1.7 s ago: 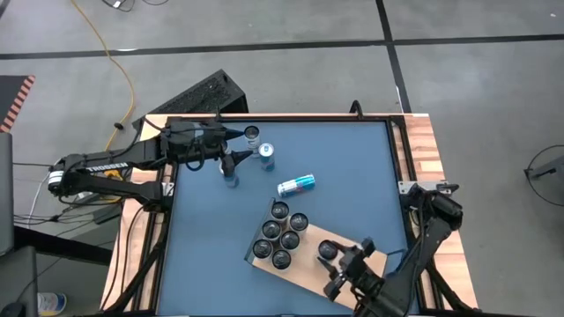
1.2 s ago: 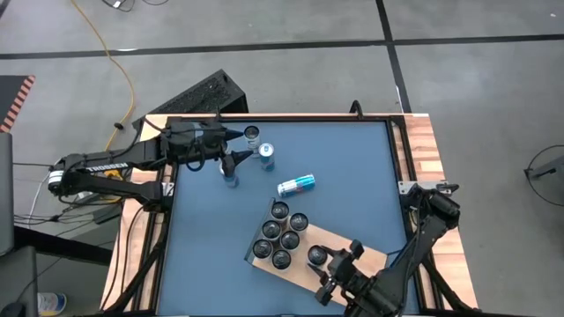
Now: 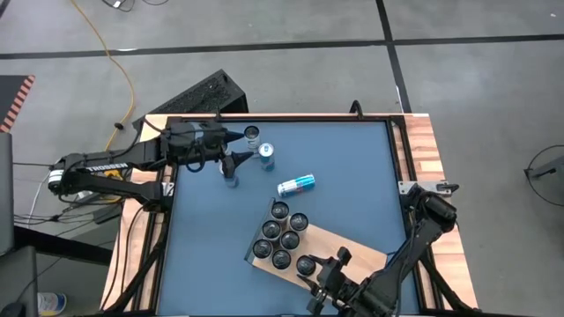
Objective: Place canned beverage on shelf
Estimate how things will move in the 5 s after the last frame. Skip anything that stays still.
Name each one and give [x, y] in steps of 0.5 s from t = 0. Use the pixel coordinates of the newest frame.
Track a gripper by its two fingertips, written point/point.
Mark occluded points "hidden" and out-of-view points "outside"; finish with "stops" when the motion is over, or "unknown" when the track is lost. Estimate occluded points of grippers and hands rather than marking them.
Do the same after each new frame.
robot's left gripper: [244, 136]/[253, 152] [245, 136]/[253, 153] [245, 136]/[253, 153] [245, 136]/[253, 153] [243, 137]/[249, 155] [225, 127]/[234, 145] [228, 123]/[237, 141] stops
robot's right gripper: [299, 271]/[307, 258] [300, 272]/[309, 258] [298, 275]/[310, 257] [297, 278]/[309, 256] [306, 261]/[318, 236] [336, 146]/[351, 123] [301, 103]/[309, 80] [264, 117]/[269, 99] [245, 127]/[251, 110] [248, 136]/[252, 119] [247, 141]/[251, 125]

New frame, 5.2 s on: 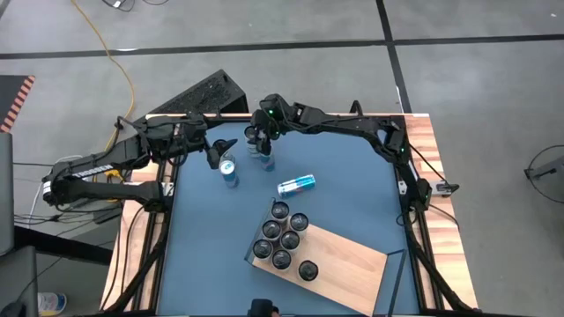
silver can with black lid: [253, 142] [254, 139] [269, 124] [319, 132] [353, 175] [340, 218] [332, 231] [324, 244] [321, 247] stops
robot's right gripper: [248, 141]/[252, 125] [248, 139]/[251, 128] [254, 122]/[259, 111] [328, 113]/[337, 102] [348, 177]/[357, 165] [336, 223]/[346, 213] [322, 240]/[330, 227] [320, 248]/[327, 235] [315, 251]/[322, 238] stops

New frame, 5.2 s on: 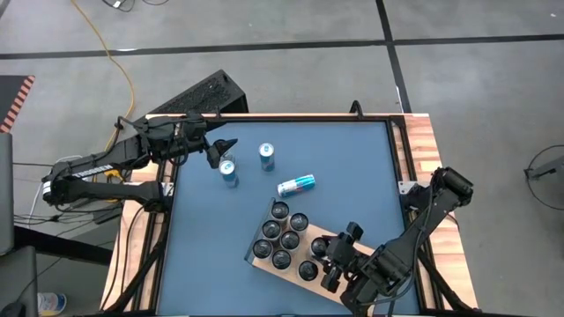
robot's left gripper: [227, 122]/[237, 139] [227, 122]/[237, 139] [227, 122]/[237, 139] [227, 122]/[237, 139] [227, 122]/[237, 139] [227, 123]/[237, 139] [220, 118]/[233, 134] [215, 119]/[229, 133] [219, 128]/[228, 145] [220, 136]/[229, 152] [218, 139]/[227, 153]
robot's right gripper: [313, 253]/[321, 237] [313, 254]/[321, 238] [313, 255]/[322, 238] [312, 254]/[322, 236] [312, 253]/[321, 234] [307, 230]/[316, 210] [297, 186]/[303, 165] [299, 183]/[302, 163] [300, 186]/[302, 166] stops

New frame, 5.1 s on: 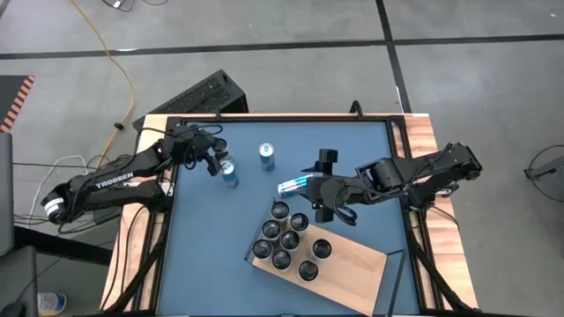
silver can with black lid: [224, 154] [236, 154] [248, 153] [261, 159] [264, 164] [265, 165] [284, 165] [307, 166] [330, 166] [335, 192] [337, 211]
robot's left gripper: [219, 140]/[228, 152] [223, 128]/[230, 139] [233, 122]/[236, 139] [260, 145]/[260, 164] [263, 151]/[263, 171] [265, 151]/[265, 171] [266, 152]/[266, 172] [267, 151]/[267, 174] [262, 143]/[264, 169] stops
robot's right gripper: [300, 191]/[302, 170] [306, 181]/[308, 160] [334, 167]/[340, 146] [299, 178]/[302, 156] [275, 178]/[279, 150] [267, 177]/[270, 150] [264, 175]/[267, 155] [267, 170]/[270, 156] [326, 171]/[332, 159] [334, 198]/[342, 188] [332, 214]/[339, 204]

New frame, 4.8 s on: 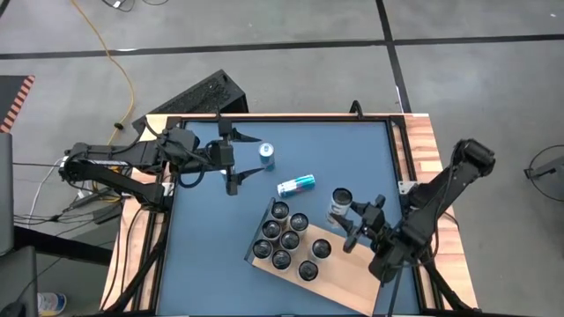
silver can with black lid: [338, 207] [335, 217] [332, 223] [330, 226] [327, 229] [324, 232] stops
robot's right gripper: [334, 210]/[341, 200] [330, 221]/[338, 211] [327, 228]/[334, 218] [325, 234]/[332, 224] [323, 235]/[330, 224] [320, 236]/[327, 226] [319, 238]/[328, 224] [317, 239]/[328, 222] [319, 244]/[329, 227] [322, 249]/[331, 231] [327, 247]/[336, 230]

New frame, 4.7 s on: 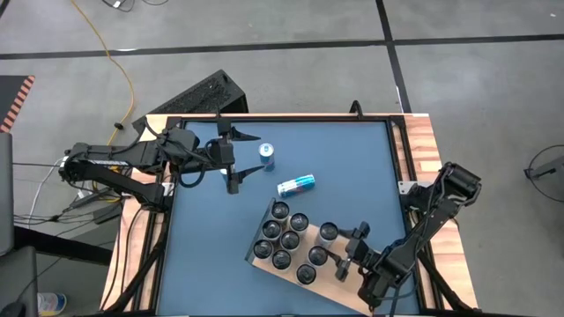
robot's right gripper: [324, 249]/[333, 231] [328, 253]/[337, 236] [339, 246]/[348, 230] [340, 226]/[343, 220] [337, 216]/[338, 213] [357, 211]/[358, 210] [347, 224]/[349, 219] [335, 217]/[337, 213] [326, 217]/[327, 213] [323, 215]/[323, 211] [349, 218]/[349, 217]

